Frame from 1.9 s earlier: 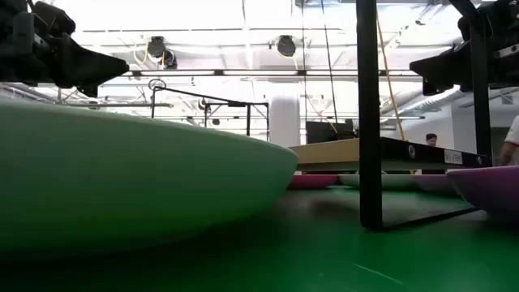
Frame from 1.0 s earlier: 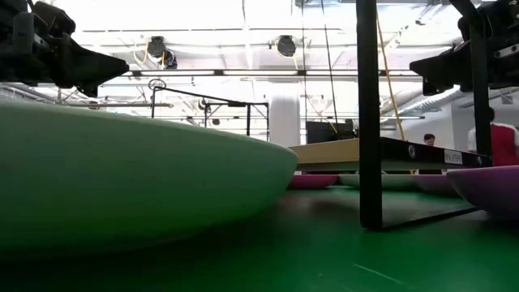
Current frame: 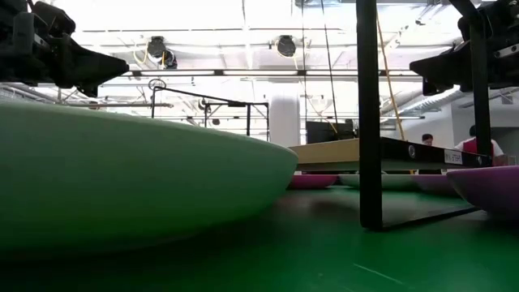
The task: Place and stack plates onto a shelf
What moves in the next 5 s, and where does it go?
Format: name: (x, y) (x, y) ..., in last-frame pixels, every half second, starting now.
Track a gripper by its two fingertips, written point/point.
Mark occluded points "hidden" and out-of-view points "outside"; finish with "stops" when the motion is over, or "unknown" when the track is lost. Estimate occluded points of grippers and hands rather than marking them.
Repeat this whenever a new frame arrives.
robot's left gripper: (127, 66)/(124, 63) (127, 66)/(124, 63) (127, 66)/(124, 63) (127, 66)/(124, 63) (127, 58)/(124, 54) (127, 57)/(124, 52) (124, 27)/(123, 26) outside (155, 13)/(155, 12) (155, 21)/(154, 19) (150, 30)/(149, 29)
robot's right gripper: (413, 72)/(413, 72) (413, 72)/(413, 72) (413, 72)/(413, 72) (406, 43)/(406, 43) outside (337, 19)/(337, 19) (356, 76)/(356, 76) (362, 83)/(362, 83) (333, 88)/(333, 88) (322, 106)/(323, 106) (313, 134)/(314, 133)

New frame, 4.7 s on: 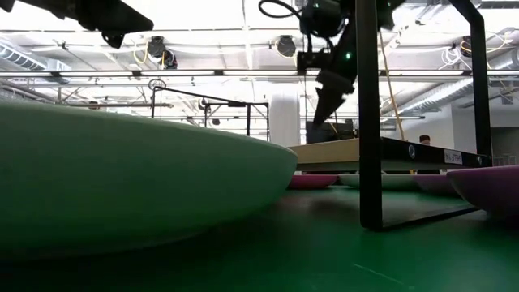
pink plate: (305, 181) (305, 181) (305, 181) (305, 181) (303, 180) (299, 167) (298, 128) (300, 85) (301, 60) stops
robot's left gripper: (152, 25)/(151, 24) (152, 27)/(151, 26) (152, 27)/(151, 25) (155, 15)/(154, 14) (154, 18)/(154, 17) (153, 23)/(152, 22) (153, 24)/(152, 23) (152, 26)/(151, 25) (152, 26)/(152, 24) (152, 25)/(152, 24) (162, 18)/(162, 17)
robot's right gripper: (317, 120)/(318, 120) (314, 138)/(315, 134) (326, 159)/(322, 149) (323, 165)/(320, 157) (316, 182)/(314, 172) (317, 177)/(316, 176) (310, 130)/(310, 130) (319, 78)/(319, 78) (329, 55)/(329, 55) (338, 59)/(338, 59) (351, 61)/(350, 61)

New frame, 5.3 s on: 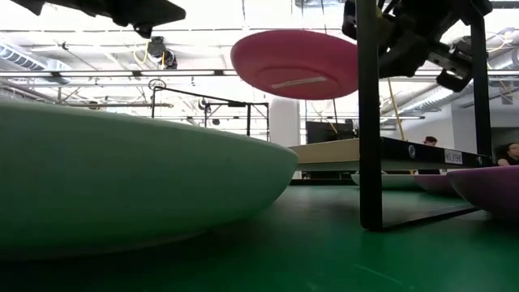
pink plate: (300, 64) (317, 75) (345, 91) (370, 105) (361, 107) (339, 117) (325, 123) stops
wooden shelf with black frame: (341, 134) (341, 134) (341, 134) (341, 134) (341, 134) (329, 134) (320, 134) stops
robot's left gripper: (186, 13)/(185, 12) (211, 21)/(208, 16) (215, 24)/(212, 18) (215, 27)/(213, 23) (215, 28)/(213, 23) (214, 29)/(213, 24) (214, 32)/(212, 27) (199, 64)/(196, 59) (160, 94)/(146, 88) (169, 149)/(157, 151) (175, 153)/(168, 155)
robot's right gripper: (358, 70)/(358, 70) (372, 75)/(372, 74) (416, 96)/(414, 95) (427, 114)/(425, 112) (426, 125)/(424, 123) (405, 121)/(396, 114) (398, 130)/(381, 117) (363, 137)/(351, 126) (356, 111)/(352, 102) (356, 40)/(359, 32) outside

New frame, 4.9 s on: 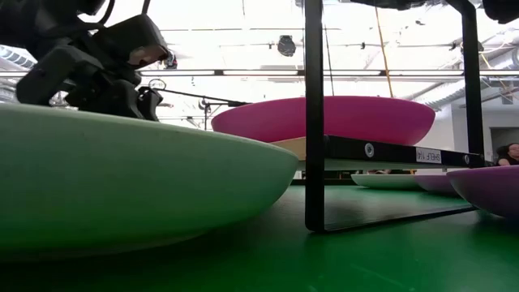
pink plate: (323, 123) (323, 123) (328, 123) (331, 123) (331, 123) (333, 124) stops
wooden shelf with black frame: (318, 134) (318, 134) (323, 134) (326, 134) (326, 134) (329, 134) (333, 134) stops
robot's left gripper: (174, 153)/(165, 154) (180, 170)/(176, 172) (196, 174)/(193, 175) (194, 139)/(188, 135) (241, 103)/(232, 98) (301, 71)/(295, 63) (321, 55)/(319, 45) (225, 26)/(220, 18) (133, 87)/(131, 88) (90, 151)/(87, 156) (89, 160)/(90, 166)
robot's right gripper: outside outside outside outside outside outside outside outside (360, 8)/(360, 8) (361, 22)/(361, 22) (330, 36)/(330, 36)

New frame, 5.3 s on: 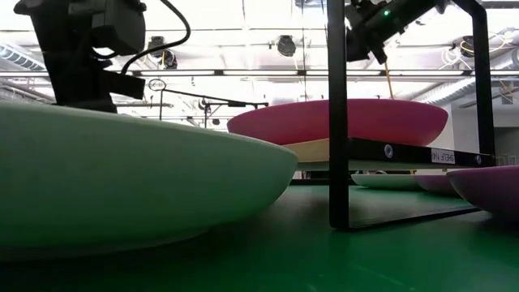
off-white plate: hidden hidden hidden hidden (70, 81) (145, 59) (208, 50) (223, 94) (233, 124) (240, 134) (241, 134)
robot's left gripper: (99, 158)/(102, 166) (97, 175)/(97, 186) (88, 185)/(87, 189) (79, 148)/(79, 148) (62, 67)/(62, 67) (106, 31)/(105, 31) (168, 35)/(167, 35) (189, 99)/(188, 99) (192, 131)/(190, 132) (193, 141)/(191, 142) (195, 140)/(193, 141)
robot's right gripper: (334, 57)/(334, 57) (331, 43)/(331, 43) (332, 42)/(332, 42) (334, 45)/(334, 45) (341, 55)/(341, 55) (340, 50)/(340, 50) (345, 35)/(345, 35) (347, 32)/(347, 32) stops

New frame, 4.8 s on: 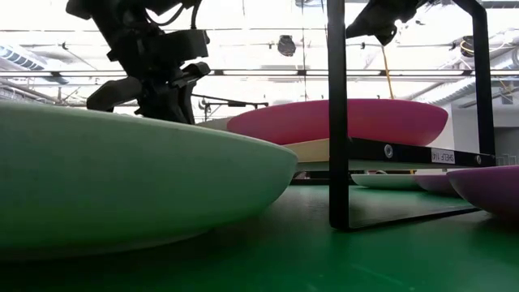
robot's left gripper: (195, 139)/(193, 141) (195, 140)/(193, 141) (205, 134)/(195, 141) (217, 87)/(209, 87) (184, 27)/(175, 24) (150, 46)/(144, 44) (145, 49)/(140, 46) (143, 48)/(136, 41) (148, 40)/(139, 35) (153, 32)/(144, 26) (156, 27)/(147, 23)
robot's right gripper: (347, 31)/(347, 31) (347, 31)/(347, 31) (345, 38)/(345, 38) (352, 79)/(353, 80) (351, 116)/(358, 117) (357, 152)/(364, 151) (362, 169)/(369, 168) (366, 171)/(373, 169) (370, 172)/(374, 171) (372, 170)/(372, 170) (359, 156)/(359, 155)

